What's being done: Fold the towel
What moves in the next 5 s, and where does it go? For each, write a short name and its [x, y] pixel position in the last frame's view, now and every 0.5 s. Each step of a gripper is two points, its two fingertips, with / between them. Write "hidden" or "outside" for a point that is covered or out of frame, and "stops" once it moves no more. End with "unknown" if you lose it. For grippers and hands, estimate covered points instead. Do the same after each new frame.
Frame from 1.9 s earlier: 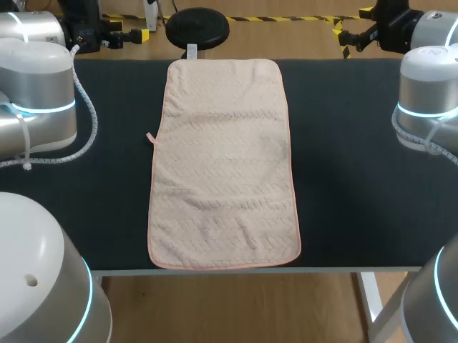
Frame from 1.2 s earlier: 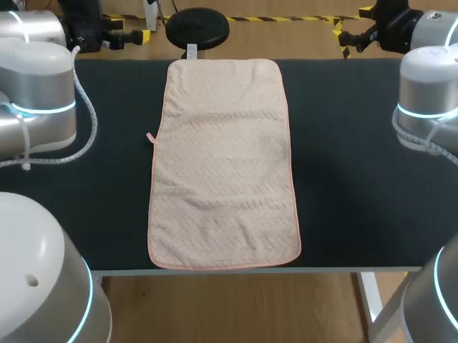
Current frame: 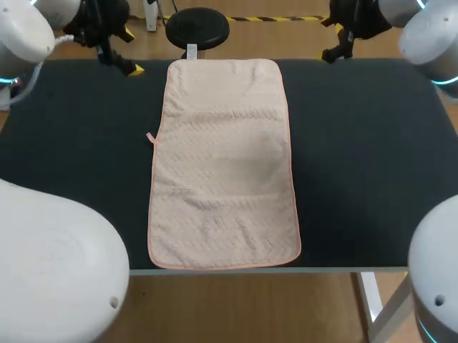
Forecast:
robot's left gripper: [134, 41]/[142, 70] [150, 56]/[151, 86] [170, 81]/[170, 107] [179, 100]/[180, 124] [179, 114]/[179, 137] [179, 122]/[177, 145] [177, 128]/[176, 150] [179, 128]/[177, 151] [179, 132]/[178, 150] [178, 139]/[178, 141] [180, 133]/[180, 134]
robot's right gripper: [314, 59]/[320, 29] [297, 70]/[304, 43] [282, 100]/[289, 75] [283, 127]/[278, 102] [281, 138]/[278, 115] [279, 146]/[276, 123] [279, 149]/[276, 126] [280, 153]/[279, 129] [280, 149]/[279, 132] [279, 139]/[279, 138] [279, 133]/[279, 133]

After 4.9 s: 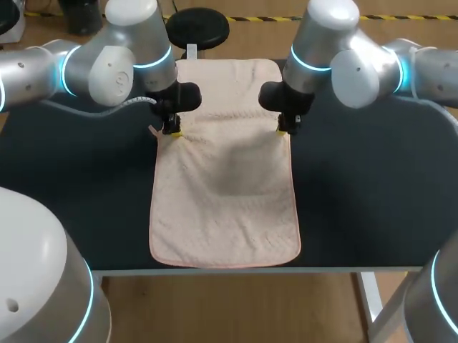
pink towel: [224, 166] [224, 160] [223, 118] [221, 77] [224, 48] [231, 66] [233, 99] [233, 125] [232, 139] stops
robot's left gripper: [180, 135]/[180, 135] [177, 112]/[177, 112] [169, 54]/[169, 54] outside outside [176, 16]/[176, 16] [178, 66]/[178, 66] [182, 102]/[182, 102] [186, 111]/[186, 112] [188, 106]/[188, 107] [184, 102]/[186, 108]
robot's right gripper: [279, 135]/[279, 135] [281, 114]/[281, 114] [284, 63]/[284, 63] [294, 1]/[294, 1] outside [296, 9]/[296, 9] [301, 65]/[301, 64] [304, 100]/[304, 100] [296, 108]/[296, 108] [292, 105]/[292, 105] [289, 100]/[289, 93]

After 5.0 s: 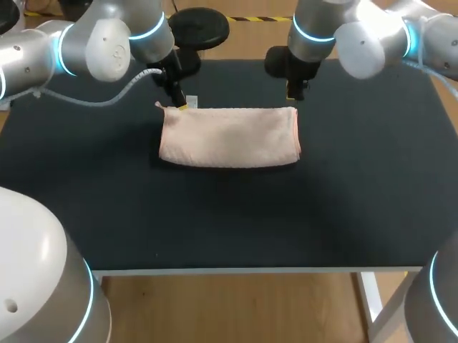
robot's left gripper: [184, 102]/[186, 108] [183, 78]/[186, 100] [171, 73]/[167, 96] [160, 83]/[154, 105] [156, 85]/[151, 108] stops
robot's right gripper: [289, 100]/[289, 93] [290, 104]/[290, 77] [290, 103]/[292, 75] [292, 105]/[296, 77] [297, 106]/[297, 77] [294, 100]/[298, 72] [291, 99]/[307, 78] [287, 106]/[309, 99] [286, 111]/[307, 120] [282, 122]/[303, 136] [277, 124]/[298, 137]

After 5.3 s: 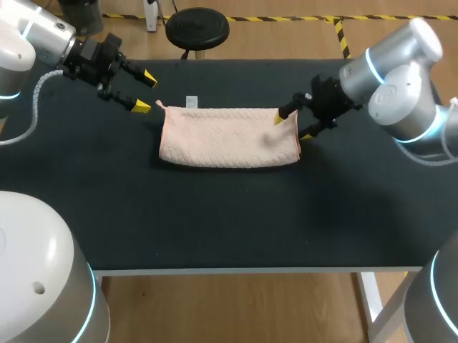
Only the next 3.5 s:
pink towel: [230, 137] [230, 137] [230, 137] [229, 137] [222, 136] [209, 134] [197, 133] [195, 134]
robot's right gripper: [274, 125]/[296, 137] [271, 126]/[293, 139] [268, 127]/[289, 140] [272, 130]/[286, 136] [270, 128]/[271, 129] [225, 116]/[226, 116] [177, 122]/[179, 122] [164, 119]/[183, 120]

